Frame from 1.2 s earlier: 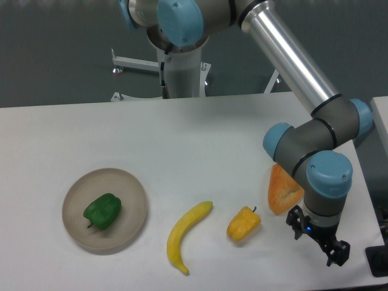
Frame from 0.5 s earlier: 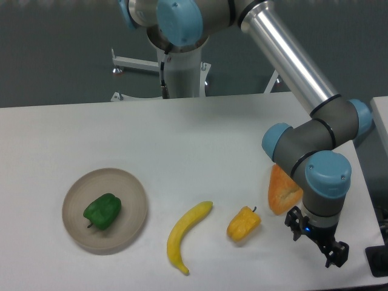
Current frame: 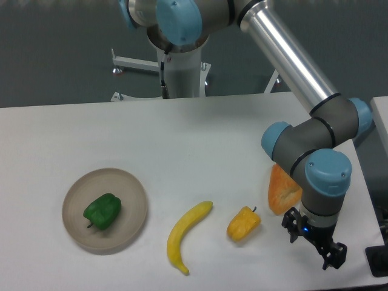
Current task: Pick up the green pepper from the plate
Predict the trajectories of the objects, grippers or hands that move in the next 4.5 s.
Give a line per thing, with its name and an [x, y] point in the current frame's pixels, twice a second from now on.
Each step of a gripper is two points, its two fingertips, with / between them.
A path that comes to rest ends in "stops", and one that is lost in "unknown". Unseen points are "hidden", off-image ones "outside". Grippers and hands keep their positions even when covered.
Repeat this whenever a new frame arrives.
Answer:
green pepper: [102, 211] [102, 211] [102, 211] [102, 211] [102, 211] [102, 211] [101, 211] [99, 211] [120, 214] [147, 216]
gripper: [328, 269]/[296, 243] [317, 271]/[284, 245] [254, 240]/[218, 226] [163, 219]/[131, 205] [123, 214]/[94, 198] [119, 217]/[92, 199] [116, 215]/[90, 197] [108, 213]/[96, 204] [120, 213]/[110, 205] [178, 216]/[168, 207]

